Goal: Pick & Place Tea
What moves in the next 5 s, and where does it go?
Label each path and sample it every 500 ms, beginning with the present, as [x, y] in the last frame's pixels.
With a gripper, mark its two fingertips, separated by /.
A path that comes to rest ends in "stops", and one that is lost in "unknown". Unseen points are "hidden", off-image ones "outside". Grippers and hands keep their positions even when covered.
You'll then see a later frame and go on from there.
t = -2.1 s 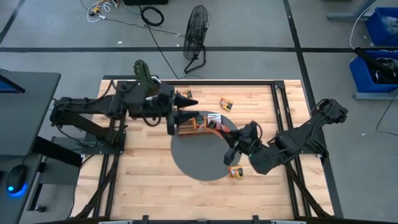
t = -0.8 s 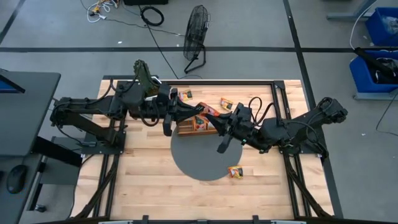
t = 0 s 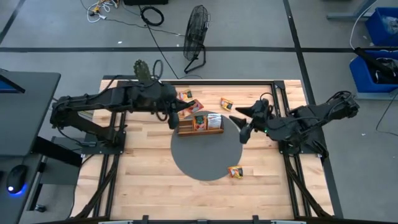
orange tea packet: [193, 106] [197, 110] [198, 115] [199, 121] [199, 122] [200, 123] [200, 123] [200, 123] hidden hidden hidden
robot's left gripper: [189, 105]/[189, 105] [195, 109]/[195, 109] [199, 119]/[199, 119] [200, 121]/[200, 121] [199, 124]/[199, 124] [198, 121]/[200, 125] [201, 113]/[204, 118] [201, 107]/[203, 112] [206, 115]/[208, 120] [212, 134]/[214, 138] [212, 142]/[215, 145]
robot's right gripper: [229, 117]/[235, 109] [234, 108]/[242, 101] [238, 98]/[246, 93] [240, 94]/[248, 89] [240, 93]/[248, 89] [239, 96]/[247, 91] [232, 124]/[237, 119] [235, 150]/[235, 149] [239, 166]/[240, 166] [247, 174]/[247, 174] [242, 180]/[243, 176]

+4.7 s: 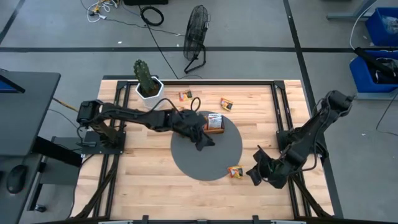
yellow tea packet: [236, 172] [236, 172] [236, 172] [238, 170] [238, 171] [237, 165] [231, 157] [226, 149] [223, 143] [221, 142] [220, 141]
robot's left gripper: [212, 141]/[215, 144] [212, 142]/[215, 145] [212, 142]/[215, 145] [213, 141]/[215, 143] [213, 140]/[215, 143] [214, 142]/[216, 143] [216, 141]/[218, 142] [216, 144]/[219, 144] [216, 145]/[219, 145] stops
robot's right gripper: [246, 174]/[246, 173] [241, 182]/[243, 175] [238, 184]/[239, 176] [238, 181]/[240, 174] [240, 178]/[240, 178] [240, 170]/[240, 170] [236, 163]/[236, 163] [233, 151]/[233, 151] [227, 147]/[227, 147] [223, 146]/[223, 146] [233, 146]/[233, 144]

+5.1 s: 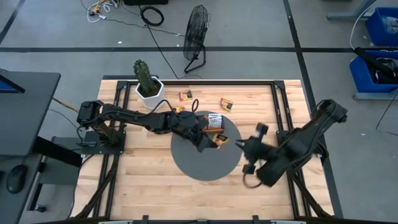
yellow tea packet: [220, 141] [221, 125] [222, 115] [222, 114] [221, 113] [221, 113] [225, 124] [226, 131] [222, 130] [218, 129] [209, 125]
robot's left gripper: [217, 146]/[217, 146] [223, 132]/[223, 132] [223, 121]/[223, 121] [223, 121]/[223, 121] [223, 120]/[223, 120] [222, 120]/[222, 121] [217, 116]/[215, 117] [218, 119]/[216, 123] [218, 122]/[215, 127] [216, 125]/[215, 127] [211, 124]/[211, 124]
robot's right gripper: [236, 143]/[236, 141] [249, 129]/[250, 127] [235, 126]/[240, 116] [224, 124]/[229, 114] [225, 120]/[226, 117] [226, 117]/[226, 117] [234, 128]/[234, 128] [232, 135]/[232, 135] [225, 132]/[225, 132] [223, 129]/[223, 129] [227, 125]/[229, 121]

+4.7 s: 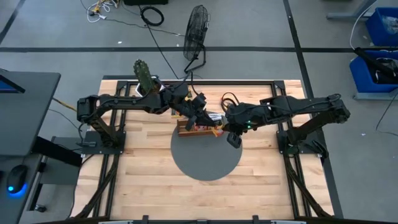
yellow tea packet: [218, 129] [204, 123] [191, 118] [182, 116] [184, 120] stops
robot's left gripper: [215, 126]/[215, 126] [205, 120]/[205, 120] [190, 117]/[190, 117] [182, 115]/[182, 115] [184, 119]/[184, 120] [185, 122]/[185, 122] [183, 118]/[184, 120] [185, 115]/[187, 119] [185, 105]/[186, 109] [185, 101]/[187, 106] [185, 102]/[187, 106]
robot's right gripper: [223, 129]/[223, 128] [228, 121]/[232, 114] [224, 108]/[230, 100] [219, 106]/[223, 99] [221, 105]/[225, 99] [221, 104]/[225, 98] [222, 102]/[226, 96] [220, 102]/[223, 97] [227, 107]/[231, 105] [234, 102]/[239, 103] [231, 103]/[236, 105]

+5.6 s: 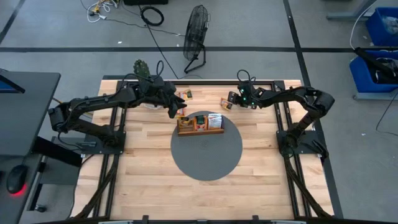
yellow tea packet: [226, 104] [226, 104] [226, 104] [226, 104] [226, 104] hidden hidden [224, 104] [216, 96] [209, 80] [208, 75]
robot's left gripper: [185, 102]/[187, 106] [185, 101]/[187, 106] [185, 102]/[187, 106] [185, 102]/[187, 106] [185, 102]/[187, 106] [185, 102]/[187, 106] [185, 102]/[187, 106] [185, 101]/[187, 105] [189, 90]/[190, 97] [191, 83]/[193, 90] [193, 76]/[196, 84]
robot's right gripper: [232, 100]/[237, 102] [229, 103]/[233, 104] [226, 109]/[227, 107] [227, 112]/[230, 105] [227, 114]/[230, 107] [229, 111]/[229, 110] [231, 108]/[231, 108] [228, 106]/[228, 106] [217, 97]/[217, 97] [214, 77]/[214, 77] [215, 73]/[215, 73]

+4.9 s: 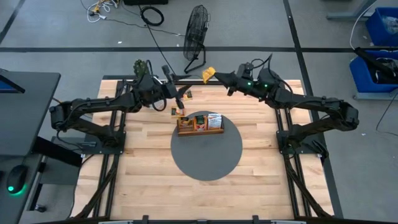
yellow tea packet: [208, 75] [209, 74] [207, 76] [206, 77] [201, 88] [196, 100] [190, 110] [185, 119] [186, 122] stops
robot's left gripper: [192, 77]/[195, 84] [199, 80]/[202, 87] [205, 76]/[207, 83] [205, 78]/[206, 79] [200, 79]/[201, 79] [195, 97]/[195, 97] [192, 108]/[192, 108] [184, 120]/[184, 120] [182, 123]/[182, 123] [184, 123]/[184, 123] [183, 120]/[184, 121]
robot's right gripper: [215, 74]/[215, 74] [215, 73]/[215, 73] [212, 75]/[212, 75] [211, 76]/[211, 76] [212, 77]/[212, 77] [210, 98]/[213, 93] [213, 101]/[215, 96] stops

